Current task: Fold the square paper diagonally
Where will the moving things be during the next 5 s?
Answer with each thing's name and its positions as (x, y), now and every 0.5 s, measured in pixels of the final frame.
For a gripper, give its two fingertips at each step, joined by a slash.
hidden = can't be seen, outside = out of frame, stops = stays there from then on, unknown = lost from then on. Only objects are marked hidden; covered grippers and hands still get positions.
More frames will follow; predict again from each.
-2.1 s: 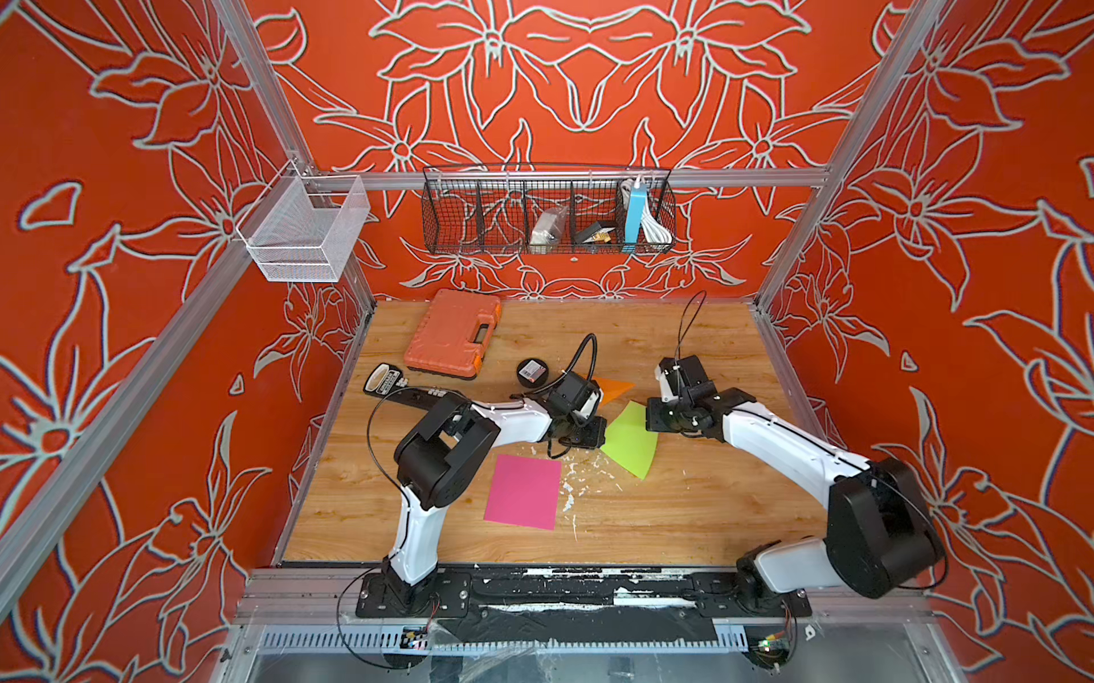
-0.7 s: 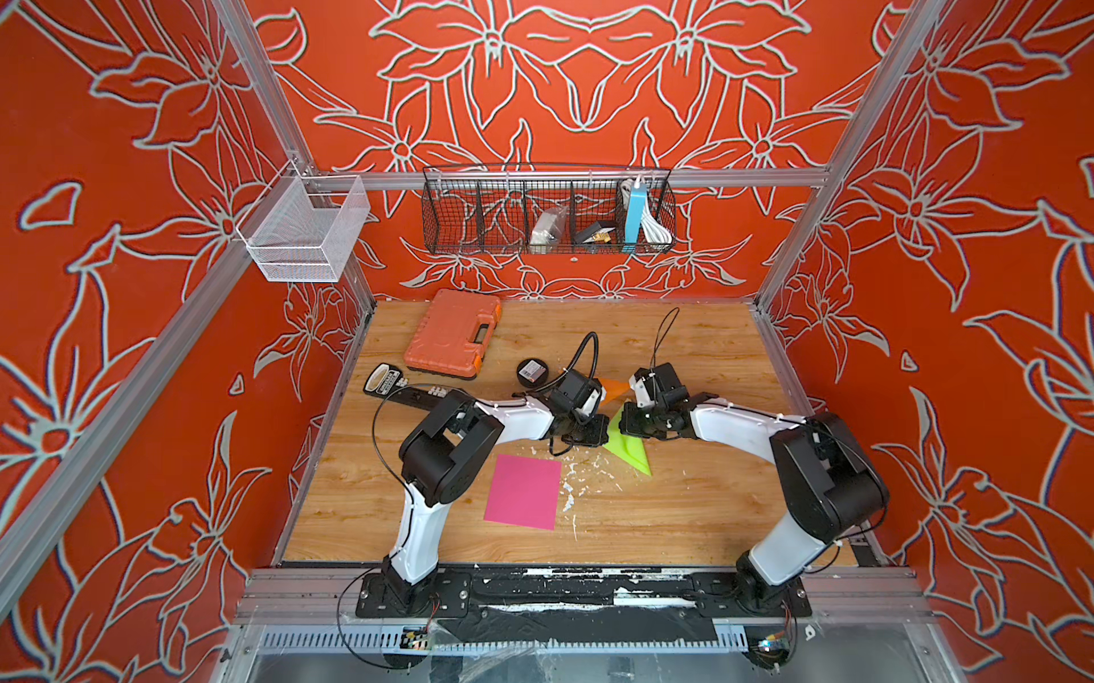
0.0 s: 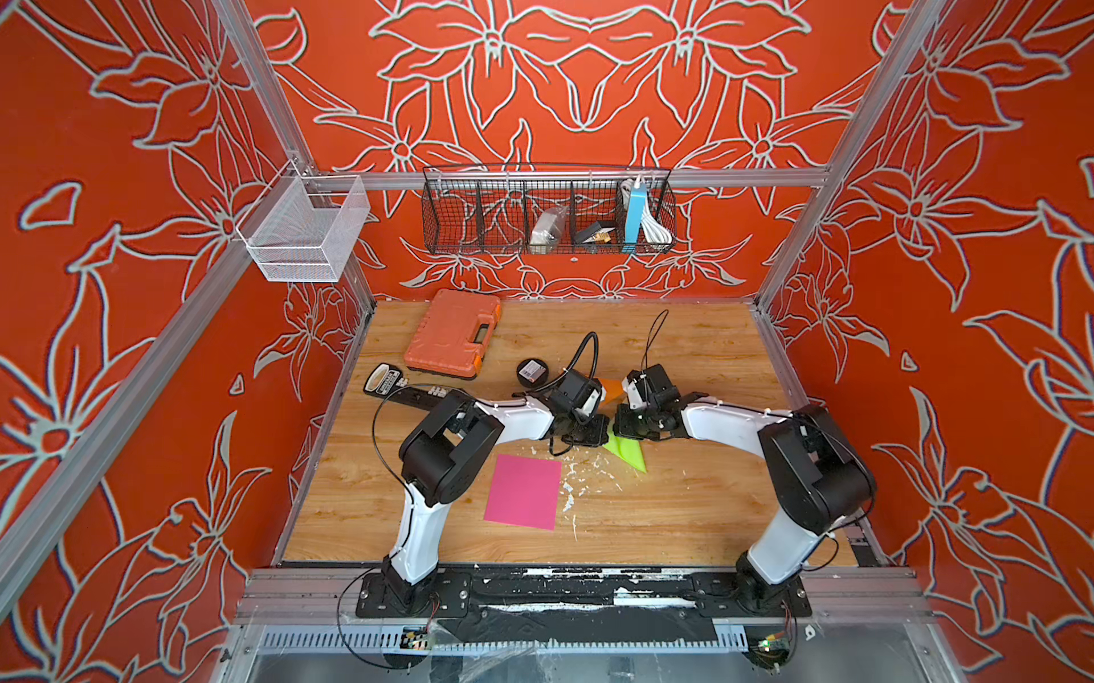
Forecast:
robot's right gripper: (613, 428)/(614, 428) (610, 427)/(614, 428) (600, 424)/(618, 427) (606, 427)/(616, 429) (609, 430)/(615, 431) (609, 430)/(615, 431) (610, 432)/(615, 433) (610, 435)/(613, 435) (609, 434)/(611, 434) (612, 425)/(622, 425) (648, 420)/(675, 425)

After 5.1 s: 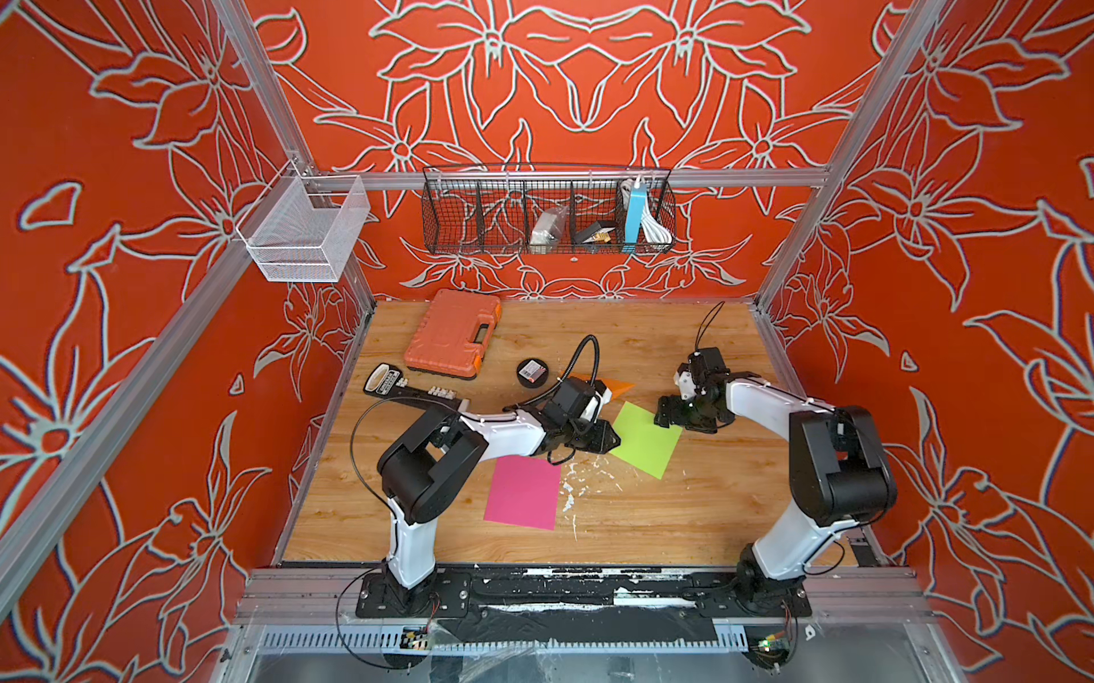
robot's right gripper: (651, 422)/(680, 428) (656, 429)/(686, 435) (656, 422)/(688, 427) (654, 421)/(682, 426) (642, 422)/(667, 429) (627, 426)/(646, 437) (620, 417)/(639, 431) (626, 412)/(645, 423) (638, 415)/(655, 419) (649, 411)/(660, 414) (655, 412)/(659, 413)

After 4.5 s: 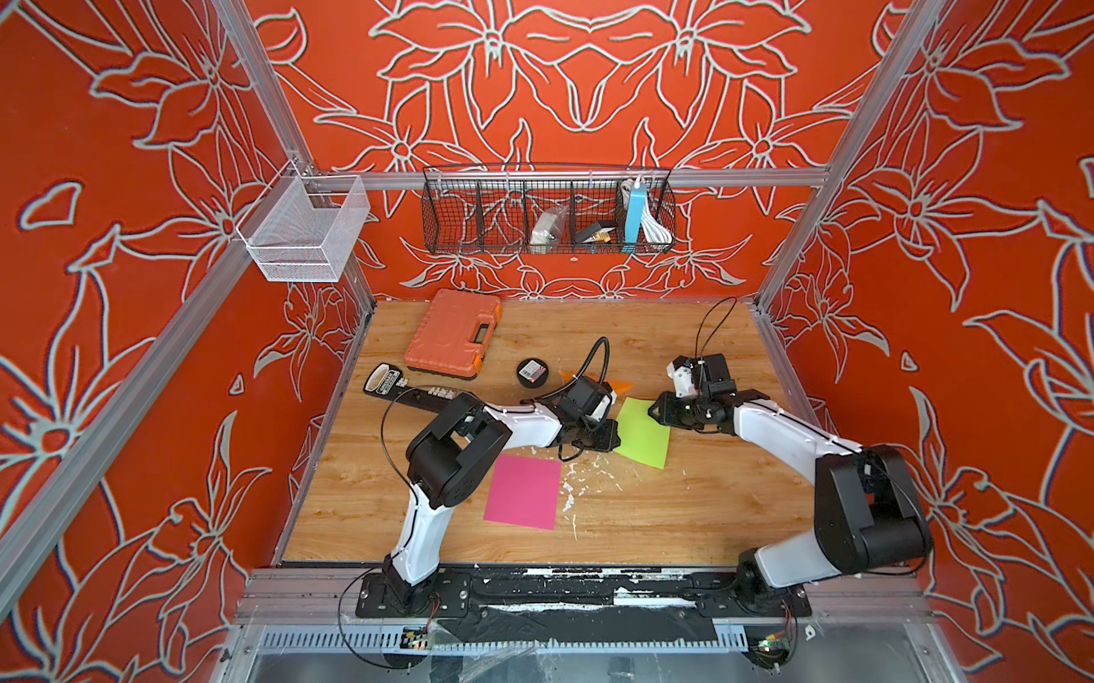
robot's right gripper: (649, 411)/(660, 414) (655, 412)/(659, 413) (642, 417)/(644, 417) (630, 424)/(633, 424) (624, 428)/(628, 428) (623, 431)/(626, 432) stops

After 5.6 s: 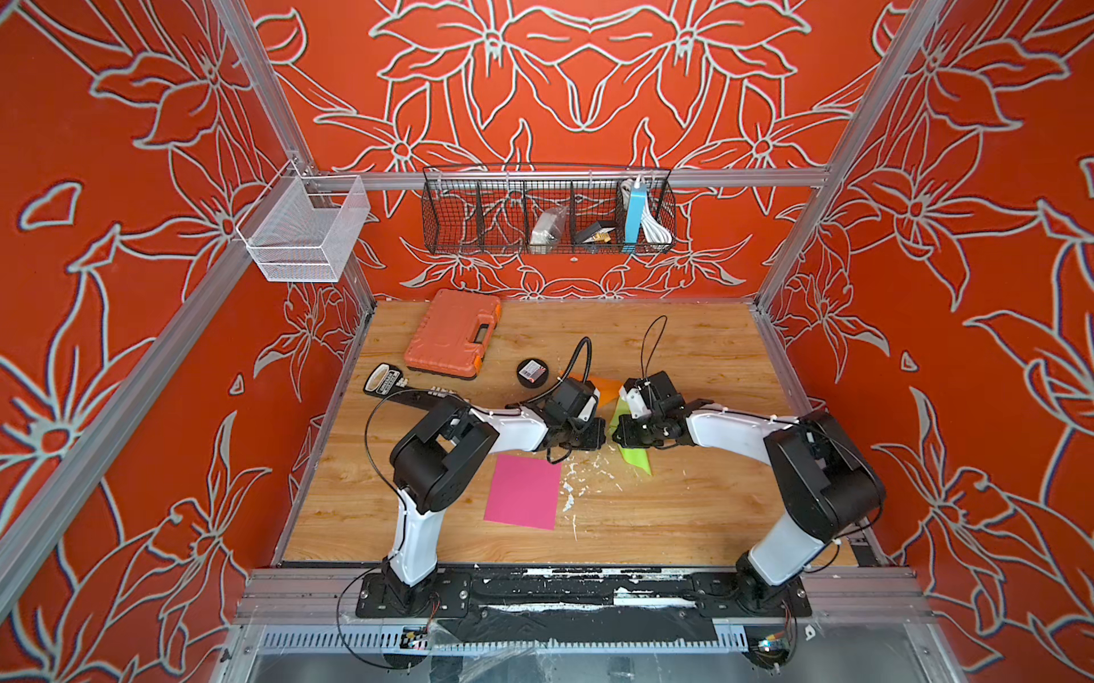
robot's left gripper: (606, 440)/(606, 440) (605, 441)/(605, 441) (601, 438)/(601, 438) (584, 431)/(584, 431) (573, 424)/(573, 424) (580, 425)/(580, 425) (598, 435)/(598, 435) (607, 440)/(607, 440) stops
robot's right gripper: (613, 438)/(617, 438) (610, 437)/(617, 437) (613, 431)/(616, 431) (612, 414)/(612, 414) (634, 421)/(634, 421) (658, 435)/(659, 435) (663, 436)/(663, 436) (660, 436)/(660, 436) (653, 432)/(653, 432) (625, 433)/(625, 433) (618, 437)/(618, 437)

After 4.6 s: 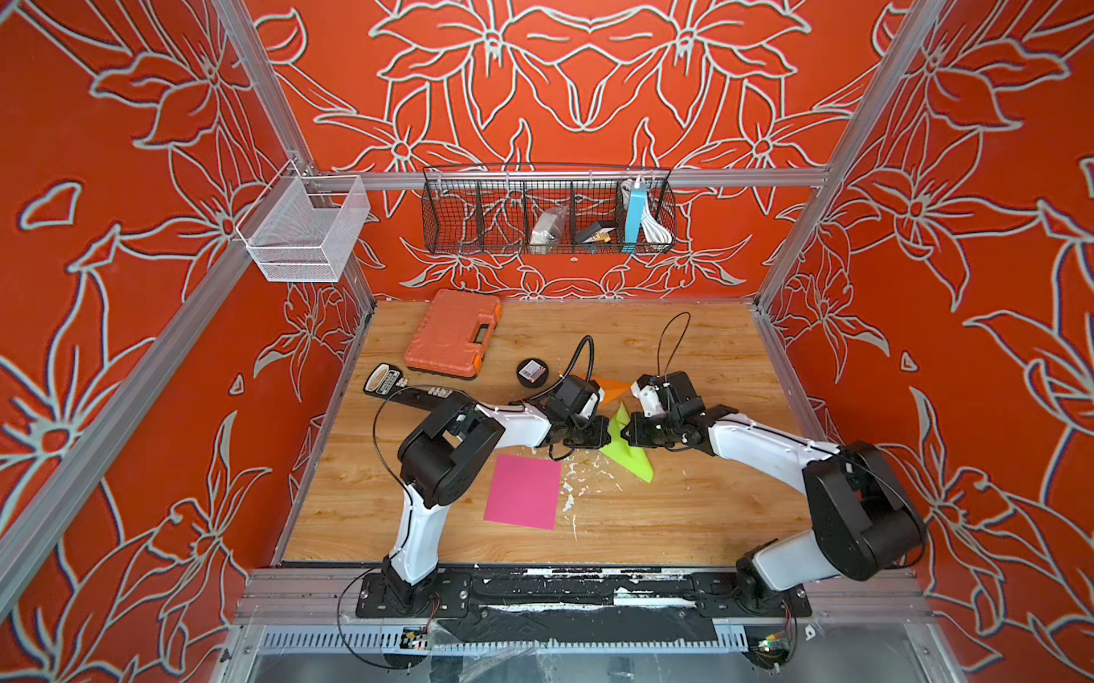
robot's left gripper: (611, 441)/(611, 441) (611, 441)/(611, 441) (611, 441)/(611, 441) (611, 441)/(611, 441) (610, 440)/(610, 440) (609, 438)/(609, 438) (600, 439)/(600, 439) (603, 439)/(603, 439) (601, 437)/(601, 437) (593, 434)/(593, 434) (586, 435)/(586, 435)
robot's right gripper: (622, 434)/(622, 434) (618, 439)/(618, 439) (615, 438)/(615, 438) (613, 436)/(613, 436) (610, 435)/(611, 435) (610, 436)/(611, 436) (610, 437)/(611, 437) (605, 436)/(606, 436) (600, 433)/(609, 435) (591, 427)/(607, 430) (599, 434)/(602, 434)

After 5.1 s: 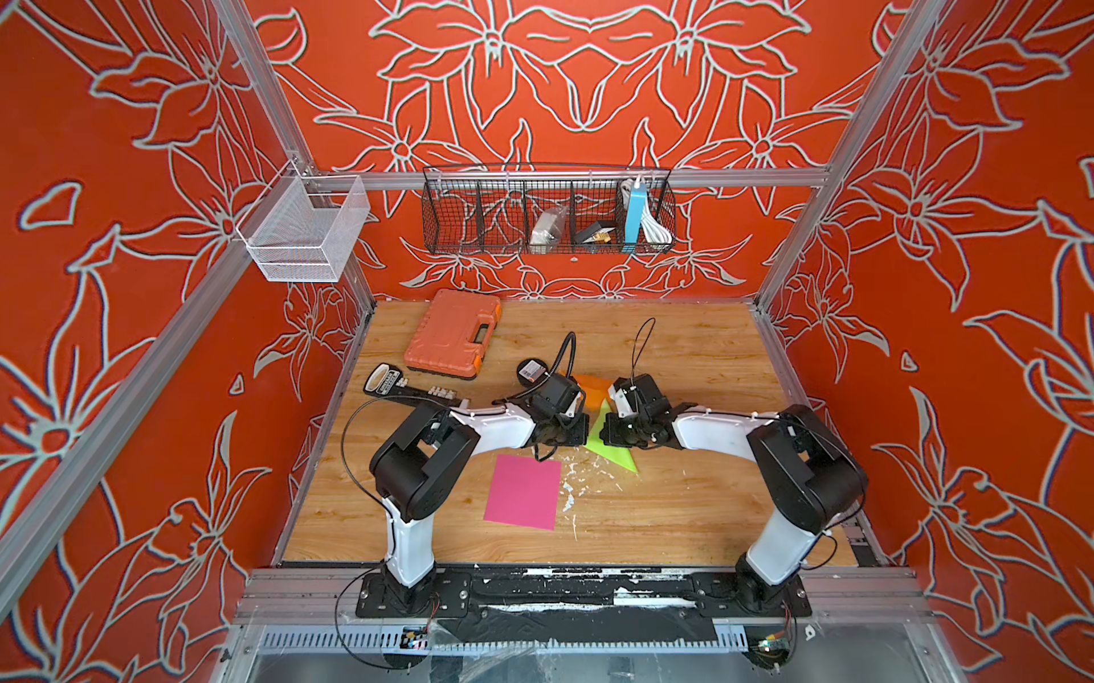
robot's right gripper: (600, 436)/(601, 436) (601, 437)/(601, 437) (600, 437)/(601, 437) (608, 432)/(608, 432) (609, 426)/(609, 427) (614, 427)/(614, 427) (621, 422)/(622, 422) (619, 419)/(619, 419) (611, 426)/(611, 426) (615, 416)/(615, 416) (617, 408)/(617, 408)

